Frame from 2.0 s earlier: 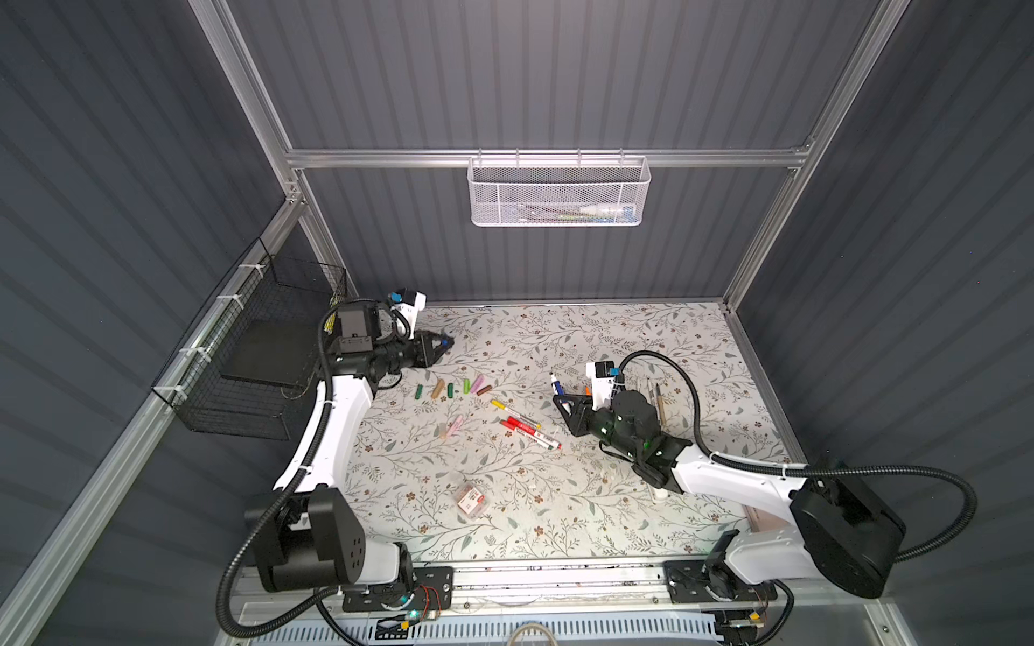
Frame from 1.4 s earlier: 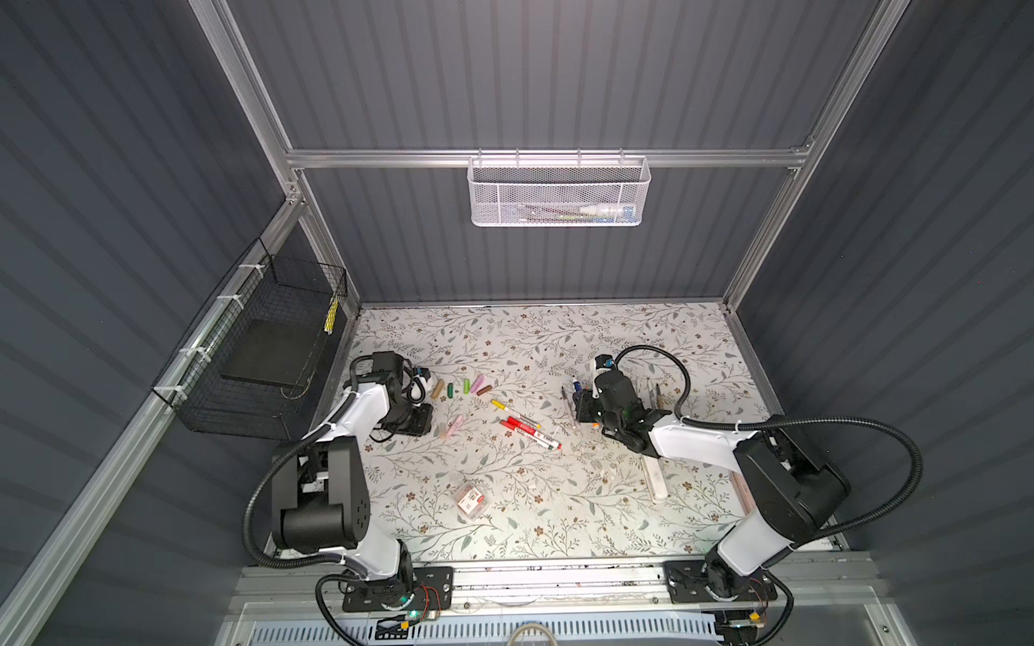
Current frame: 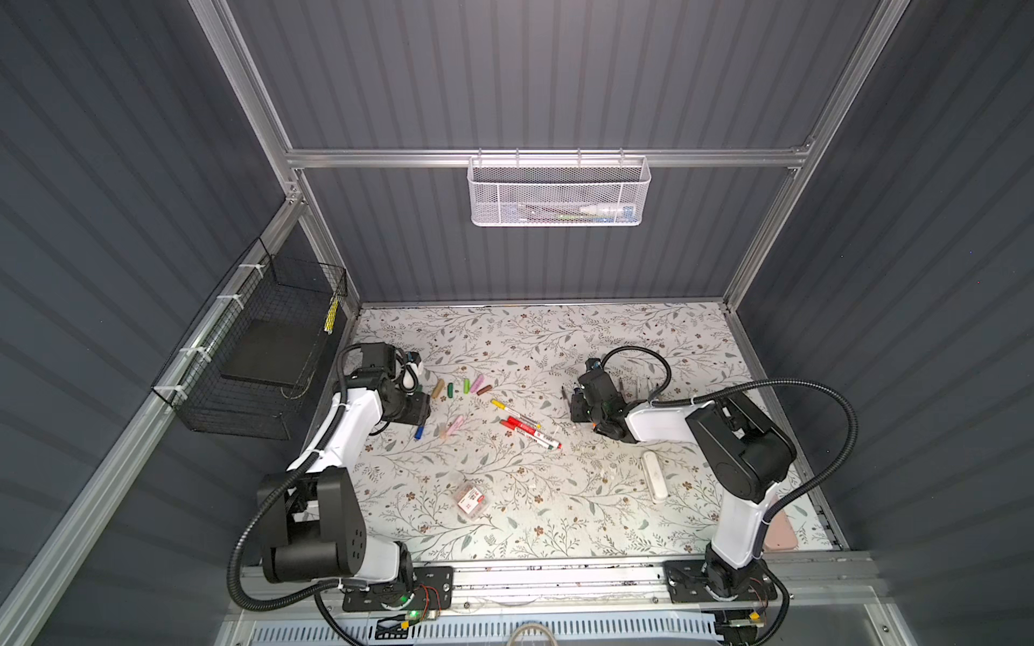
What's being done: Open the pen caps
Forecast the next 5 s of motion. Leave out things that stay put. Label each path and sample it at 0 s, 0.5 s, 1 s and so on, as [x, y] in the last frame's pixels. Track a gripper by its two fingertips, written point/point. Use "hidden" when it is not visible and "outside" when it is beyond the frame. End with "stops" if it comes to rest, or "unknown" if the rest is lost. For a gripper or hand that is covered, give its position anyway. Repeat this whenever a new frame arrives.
yellow pen cap: [498, 404] [498, 404] [498, 404] [498, 404] [500, 401] [506, 394] [523, 384] [536, 353] [526, 347] [518, 352] [517, 352]
thin white pen with yellow tip: [520, 415] [520, 415] [520, 415] [520, 415] [522, 413] [526, 408] [539, 401] [544, 375] [530, 375] [522, 380] [519, 381]
robot's left gripper: [407, 411]/[429, 414] [409, 368]/[442, 373] [403, 394]/[437, 391] [398, 388]/[430, 383] [397, 388]/[430, 383] [396, 388]/[429, 382] [398, 387]/[430, 382] [427, 327]/[450, 324] [495, 337]/[506, 333] [519, 353]/[526, 352] [521, 352]/[523, 352]
robot's right gripper: [575, 401]/[583, 401] [576, 390]/[587, 390] [544, 370]/[561, 366] [521, 395]/[536, 388] [516, 416]/[529, 407] [520, 413]/[528, 408] [540, 407]/[542, 406] [543, 377]/[546, 376] [529, 380]/[531, 380] [519, 384]/[521, 384] [516, 386]/[519, 385]

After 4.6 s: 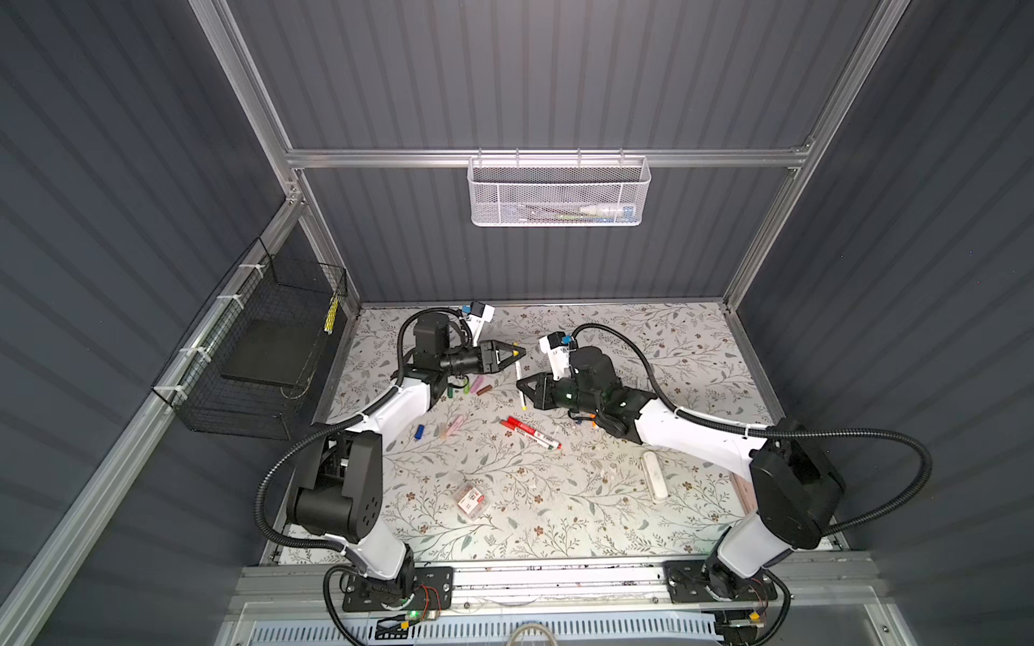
yellow pen cap: [517, 354] [517, 351] [517, 349] [510, 321] [477, 294] hidden hidden [473, 430] stops
thin white pen with yellow tip: [520, 381] [519, 380] [517, 380] [514, 395] [522, 417] [542, 384] [551, 397] [561, 410] stops
robot's left gripper: [520, 353]/[525, 352] [521, 353]/[523, 352] [521, 351]/[522, 351] [507, 299]/[509, 300] [480, 319]/[482, 319] [477, 405]/[480, 405] [474, 428]/[477, 427] [464, 409]/[480, 411] [416, 387]/[443, 385] [403, 388]/[434, 382] [396, 388]/[429, 381]
robot's right gripper: [518, 384]/[520, 384] [516, 385]/[518, 385] [511, 382]/[513, 381] [505, 419]/[507, 419] [520, 422]/[523, 421] [539, 386]/[541, 386] [546, 393]/[549, 393] [553, 402]/[555, 402] [554, 402]/[562, 401] [541, 397]/[554, 393] [529, 429]/[541, 423]

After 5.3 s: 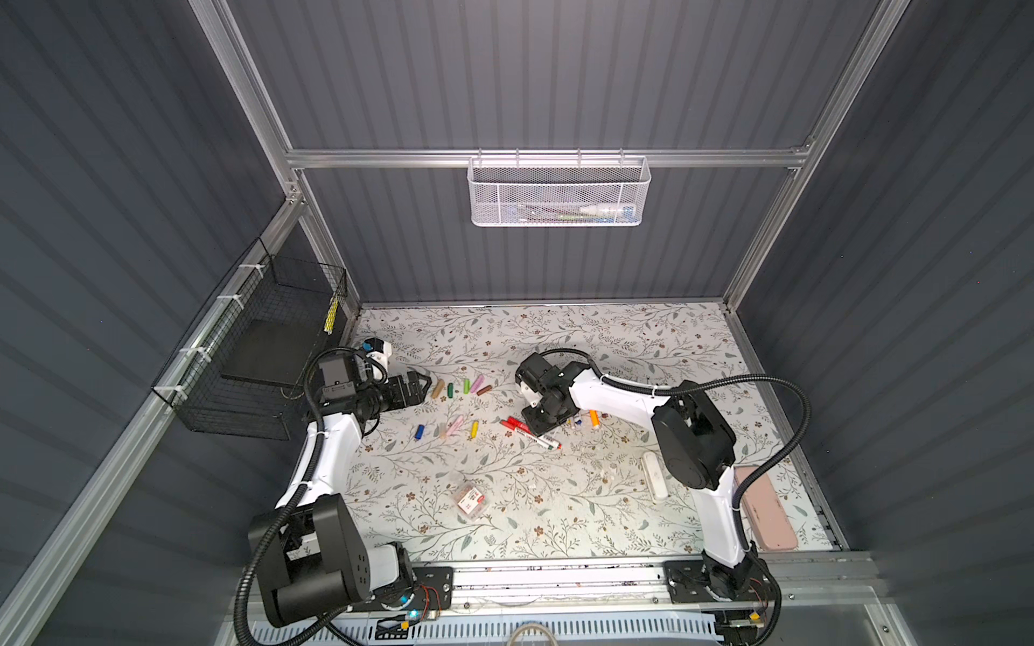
red and white marker: [535, 433] [540, 429] [541, 418] [540, 405] [540, 392] [533, 391] [527, 390] [524, 389] [521, 388] [520, 382] [521, 377]
short red marker cap: [512, 420] [519, 413] [522, 399] [524, 383] [527, 367] [526, 364] [524, 361] [523, 360] [523, 359] [521, 353] [518, 348]
robot's left gripper: [396, 388]/[429, 381] [396, 387]/[429, 380] [394, 388]/[427, 380] [395, 384]/[427, 376] [402, 311]/[428, 306] [493, 335]/[509, 335] [526, 355]/[533, 358] [528, 357]/[531, 358] [529, 356]/[532, 357] [525, 351]/[527, 351] [518, 349]/[520, 348]
robot's right gripper: [531, 431]/[542, 425] [533, 431]/[543, 425] [536, 428]/[540, 426] [538, 421]/[542, 418] [535, 392]/[540, 390] [531, 390]/[535, 388] [522, 384]/[526, 383] stops

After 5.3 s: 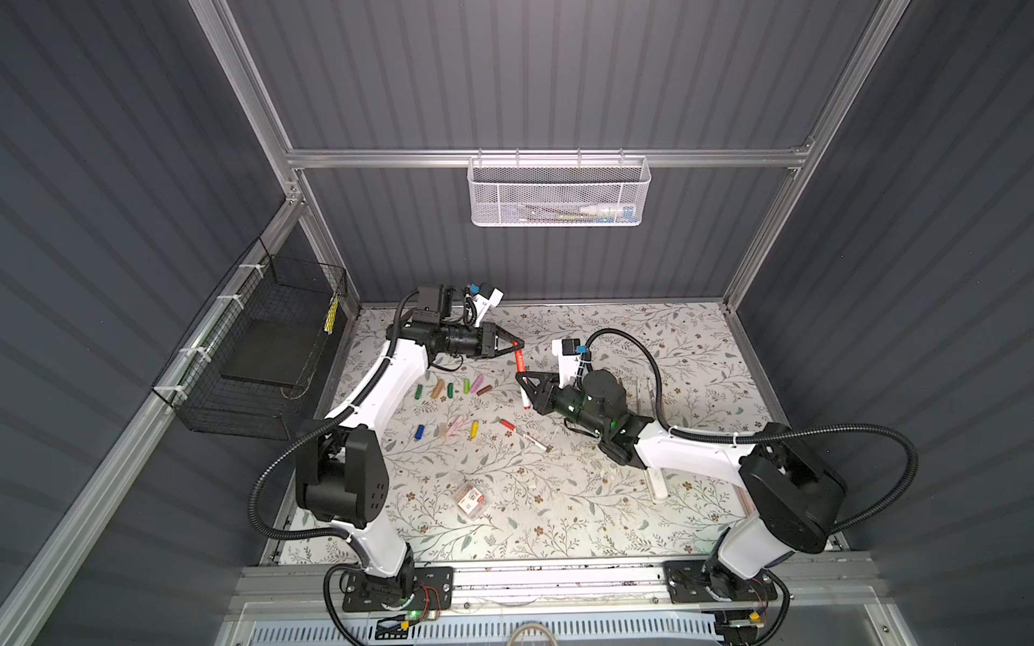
red and white marker: [522, 376] [476, 315] [458, 288] [514, 352] [535, 377] [540, 406] [550, 430] [552, 412] stops
short red marker cap: [517, 346] [467, 287] [447, 262] [507, 325] [532, 348] [479, 284] [444, 261] [477, 323] hidden hidden hidden
robot's left gripper: [516, 342]/[519, 341] [496, 303]/[500, 303] [439, 243]/[443, 244] [529, 340]/[530, 341] [534, 340]/[535, 341] [508, 274]/[509, 275] [439, 228]/[442, 229] [494, 384]/[498, 385] [482, 409]/[486, 409] [482, 411]/[487, 411] [471, 400]/[489, 402]
robot's right gripper: [517, 381]/[520, 380] [519, 392]/[522, 391] [524, 429]/[535, 426] [522, 365]/[535, 360] [520, 374]/[524, 373] [525, 381]/[528, 380] [535, 432]/[538, 431] [539, 396]/[542, 396] [534, 394]/[538, 393] [542, 402]/[546, 401] [543, 400]/[547, 400]

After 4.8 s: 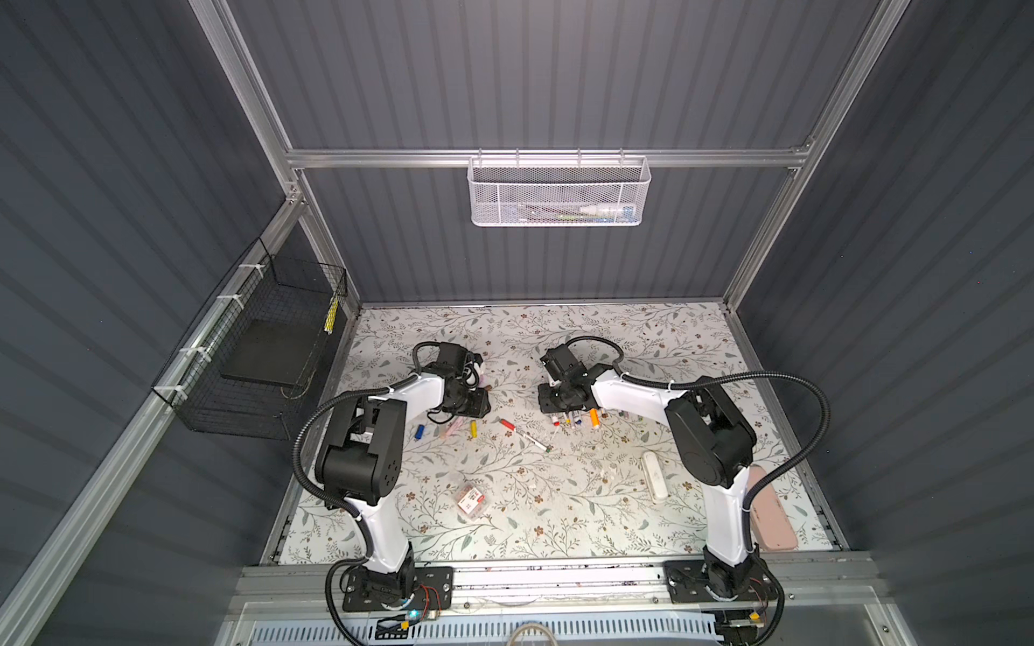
thin white pen with red tip: [525, 438] [525, 438] [525, 438] [525, 438] [525, 438] [529, 435] [534, 421] [536, 409] [525, 401] stops
slim red pen cap: [506, 425] [506, 425] [506, 425] [506, 425] [506, 424] [513, 419] [520, 402] [524, 387] [517, 378] stops
robot's left gripper: [477, 408]/[490, 410] [458, 375]/[481, 380] [413, 367]/[441, 368] [434, 379]/[460, 383] [444, 394]/[467, 398] [443, 388]/[467, 392] [443, 380]/[469, 386] [475, 357]/[494, 356] [509, 367]/[518, 364] [517, 367]/[521, 366] [518, 367]/[519, 366]
robot's right gripper: [544, 402]/[548, 402] [543, 400]/[547, 400] [546, 400]/[556, 399] [544, 391]/[556, 389] [516, 436]/[528, 431] [523, 435]/[527, 432] [528, 432]/[530, 430] [531, 400]/[533, 399] [520, 392]/[522, 392] [516, 389]/[518, 389] [512, 391]/[519, 389]

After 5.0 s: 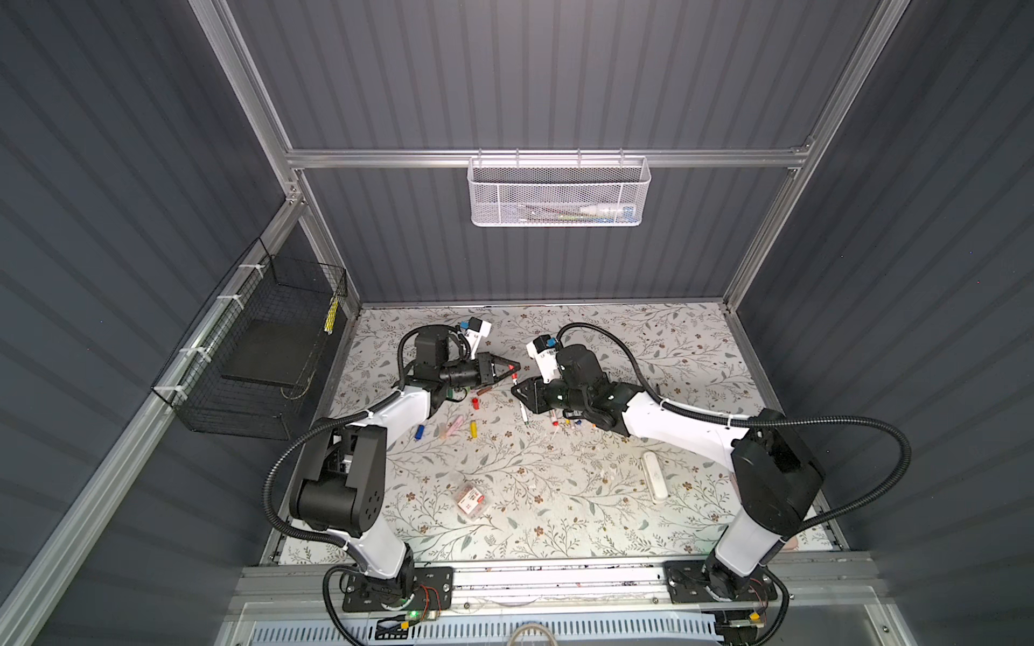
thin white pen with red tip: [520, 397] [519, 398] [527, 414] [533, 410] [539, 402] [542, 409] stops
slim red pen cap: [514, 373] [511, 371] [489, 342] [475, 349] hidden hidden hidden hidden [438, 415] stops
robot's left gripper: [518, 367]/[519, 366] [516, 365]/[518, 365] [474, 276]/[476, 275] [471, 363]/[474, 362] [448, 404]/[452, 404] [440, 412]/[443, 412] [437, 414]/[441, 415] [434, 406]/[452, 409] [449, 392]/[469, 396] stops
robot's right gripper: [512, 391]/[519, 389] [508, 399]/[511, 399] [526, 450]/[529, 449] [522, 407]/[525, 407] [533, 404]/[536, 404] [536, 406]/[544, 405] [554, 391]/[565, 390] [603, 393]/[626, 390] [611, 398]/[641, 395] stops

